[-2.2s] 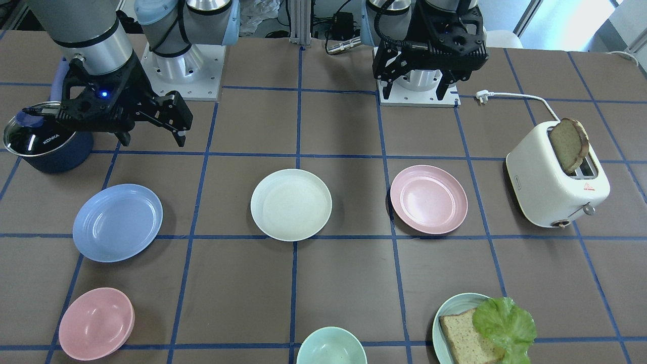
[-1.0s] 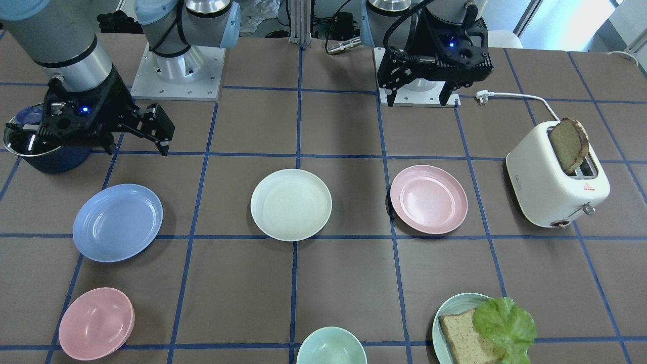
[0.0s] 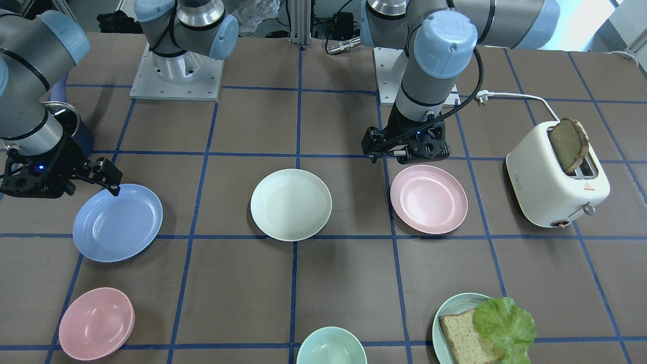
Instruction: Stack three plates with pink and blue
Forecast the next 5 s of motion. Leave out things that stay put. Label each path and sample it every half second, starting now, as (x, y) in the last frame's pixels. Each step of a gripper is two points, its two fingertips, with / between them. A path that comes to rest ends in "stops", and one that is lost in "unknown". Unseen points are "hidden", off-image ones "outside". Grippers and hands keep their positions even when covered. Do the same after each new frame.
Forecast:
blue plate: (117, 222) (117, 222) (117, 222) (117, 222) (118, 222) (120, 222) (116, 222) (108, 222) (104, 221) stops
robot's left gripper: (414, 153)/(375, 158) (410, 168)/(373, 173) (407, 182)/(372, 187) (405, 192)/(371, 197) (416, 194)/(381, 201) (414, 197)/(382, 203) (405, 198)/(380, 203) (401, 199)/(385, 203) (397, 201)/(391, 202) (396, 202)/(395, 202) (400, 204)/(399, 205)
robot's right gripper: (118, 192)/(77, 191) (99, 210)/(61, 210) (95, 217)/(59, 217) (97, 220)/(64, 220) (96, 221)/(73, 222) (86, 221)/(83, 222) (79, 222)/(77, 222) (66, 220)/(64, 220) (63, 220)/(61, 220) (62, 220)/(59, 220) (56, 219)/(54, 220)

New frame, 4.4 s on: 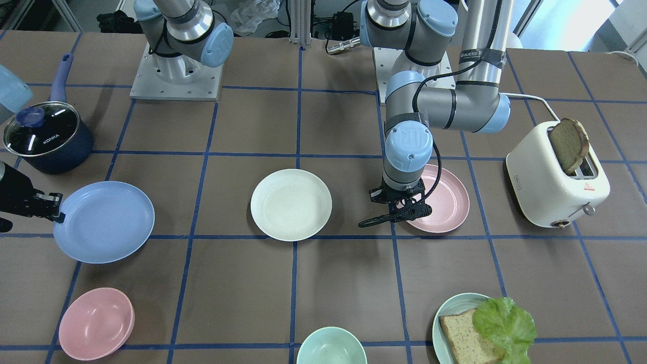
pink plate: (431, 198) (422, 199) (413, 200) (396, 202) (358, 203) (327, 204) (312, 201) (303, 200) (301, 201) (296, 204) (294, 204)
robot's left gripper: (395, 202)/(394, 202) (400, 204)/(399, 204) (386, 204)/(385, 204) (343, 197)/(342, 197) (311, 195)/(310, 195) (285, 200)/(284, 200) (267, 199)/(266, 199) (264, 199)/(264, 199) (262, 200)/(261, 200) (258, 204)/(257, 204) (257, 204)/(256, 204)

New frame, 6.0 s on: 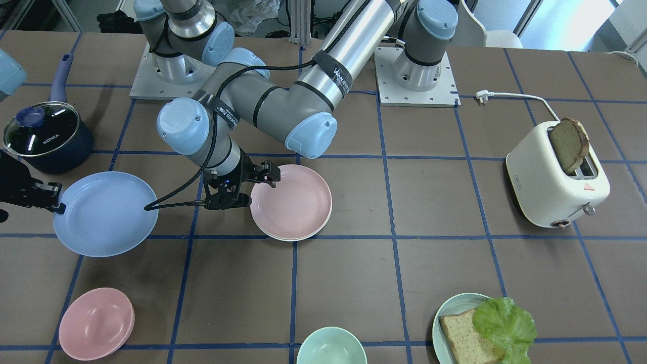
blue plate: (105, 213) (144, 208) (183, 203) (223, 199) (264, 198) (276, 200) (284, 201) (291, 202) stops
robot's left gripper: (273, 186)/(241, 190) (289, 177)/(251, 181) (323, 177)/(280, 181) (374, 178)/(326, 180) (419, 171)/(369, 171) (448, 163)/(397, 164) (453, 152)/(402, 152) (450, 135)/(400, 135) (448, 130)/(399, 129) (452, 132)/(401, 131) (452, 133)/(401, 133)
robot's right gripper: (64, 211)/(62, 211) (94, 204)/(92, 204) (132, 195)/(130, 195) (186, 188)/(184, 188) (228, 187)/(226, 187) (247, 188)/(245, 188) (249, 187)/(247, 187) (256, 194)/(237, 191) (232, 202)/(190, 198) (195, 170)/(146, 168) (175, 141)/(122, 144)

